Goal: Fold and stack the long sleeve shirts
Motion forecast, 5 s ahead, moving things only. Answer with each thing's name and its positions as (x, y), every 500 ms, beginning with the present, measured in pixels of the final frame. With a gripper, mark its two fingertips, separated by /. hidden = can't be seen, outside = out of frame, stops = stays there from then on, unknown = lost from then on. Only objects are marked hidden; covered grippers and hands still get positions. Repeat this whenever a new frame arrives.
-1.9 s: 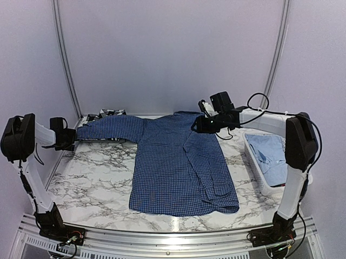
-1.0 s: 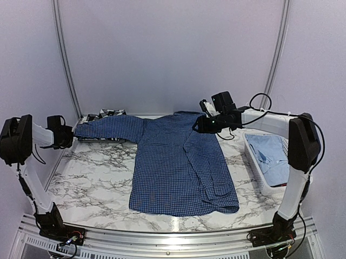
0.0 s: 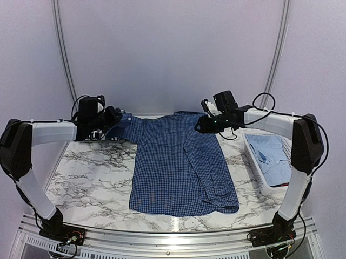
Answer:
robot's left gripper: (121, 115)/(121, 115) (164, 153)/(164, 153) (162, 161)/(166, 162) (147, 158)/(153, 157) (138, 161)/(144, 159) (135, 159)/(141, 156) (133, 160)/(140, 158) (132, 163)/(139, 161) stops
robot's right gripper: (195, 129)/(202, 129) (193, 138)/(200, 138) (183, 145)/(190, 144) (172, 153)/(181, 149) (155, 145)/(164, 140) (158, 155)/(164, 152) (163, 159)/(165, 158) (161, 160)/(161, 160) (165, 163)/(170, 163) (156, 169)/(167, 164) (154, 177)/(168, 168)

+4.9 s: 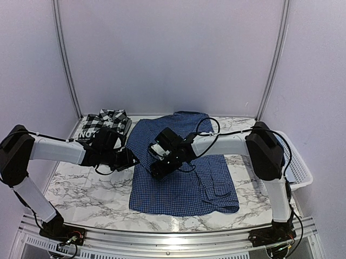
dark blue checked shirt: (181, 167) (181, 167) (181, 167) (181, 167) (181, 167) (181, 167) (185, 164) (193, 164) (196, 163) stops
robot's left gripper: (132, 164)/(139, 162) (132, 164)/(139, 162) (126, 177)/(132, 175) (126, 195)/(133, 193) (127, 206)/(133, 205) (133, 203)/(133, 203) (147, 189)/(147, 189) (176, 187)/(176, 187) (185, 192)/(185, 192) (182, 195)/(188, 196) (179, 197)/(183, 197)
robot's right gripper: (153, 176)/(166, 168) (158, 175)/(167, 169) (160, 168)/(160, 168) (156, 156)/(156, 156) (159, 142)/(159, 142) (159, 128)/(159, 128) (179, 105)/(179, 105) (217, 93)/(217, 93) (230, 94)/(230, 94) (227, 96)/(227, 96) (223, 102)/(223, 102)

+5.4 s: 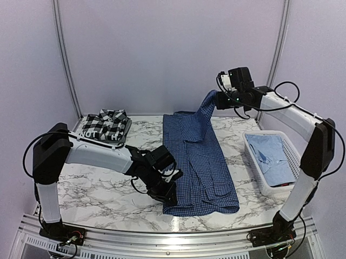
robot's left gripper: (174, 204)/(176, 205) (171, 208)/(178, 209) (170, 198)/(178, 199) (156, 170)/(165, 168) (160, 158)/(167, 154) (159, 163)/(166, 160) (155, 169)/(163, 166) stops
robot's right gripper: (218, 101)/(218, 101) (213, 105)/(213, 105) (200, 123)/(200, 123) (202, 132)/(202, 132) (199, 150)/(199, 149) (189, 172)/(198, 162) (205, 163)/(215, 160) (206, 163)/(214, 163) (204, 154)/(205, 154) (202, 127)/(202, 127) (179, 164)/(179, 163)

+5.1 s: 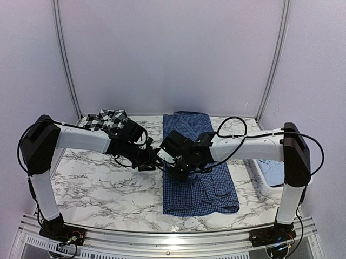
robot's left gripper: (155, 168)/(163, 165) (151, 173)/(159, 169) (153, 175)/(161, 172) (158, 179)/(164, 177) (162, 177)/(164, 177) (164, 176)/(164, 176) (165, 173)/(165, 173) (169, 172)/(169, 172) (173, 177)/(173, 177) (170, 181)/(170, 181) (170, 182)/(170, 182)
robot's right gripper: (175, 172)/(177, 170) (171, 172)/(177, 167) (191, 168)/(197, 167) (200, 151)/(205, 152) (200, 151)/(205, 153) (199, 151)/(202, 152) (200, 147)/(200, 147) (202, 142)/(202, 142) (204, 148)/(204, 148) (204, 153)/(205, 153) (207, 142)/(211, 143)

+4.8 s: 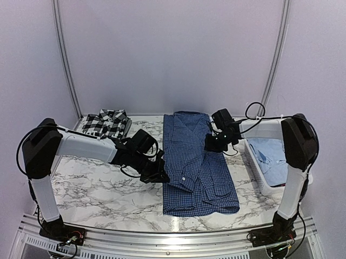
robot's left gripper: (169, 181)/(169, 181) (168, 185)/(168, 185) (167, 187)/(167, 187) (169, 191)/(169, 191) (172, 188)/(172, 188) (173, 188)/(173, 188) (166, 189)/(172, 188) (163, 174)/(168, 173) (163, 165)/(167, 164) (162, 144)/(166, 142) (161, 130)/(167, 127)
robot's right gripper: (204, 149)/(208, 149) (212, 142)/(217, 143) (212, 148)/(217, 148) (202, 158)/(208, 158) (199, 165)/(205, 164) (194, 158)/(200, 158) (189, 162)/(192, 162) (189, 140)/(190, 141) (183, 132)/(184, 133) (182, 134)/(183, 135) (178, 118)/(179, 119)

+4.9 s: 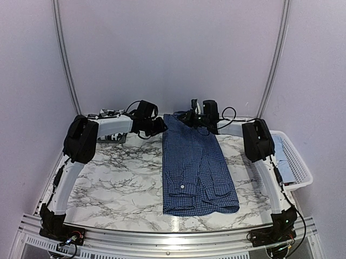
dark blue checked shirt: (195, 167) (195, 167) (195, 167) (195, 167) (196, 168) (195, 168) (187, 168) (185, 167) (184, 168) (184, 170) (184, 173)
robot's left gripper: (161, 131)/(167, 128) (160, 124)/(167, 121) (158, 126)/(165, 122) (158, 132)/(164, 129) (160, 141)/(165, 138) (166, 147)/(166, 147) (155, 146)/(155, 146) (150, 147)/(156, 145) (145, 159)/(152, 157) (143, 182)/(149, 181) (140, 192)/(147, 190)
robot's right gripper: (179, 118)/(180, 119) (177, 121)/(178, 122) (173, 124)/(175, 125) (175, 109)/(178, 111) (196, 121)/(200, 123) (219, 146)/(223, 147) (218, 157)/(223, 158) (218, 182)/(224, 182) (222, 199)/(226, 198) (222, 207)/(222, 207) (220, 207)/(227, 207)

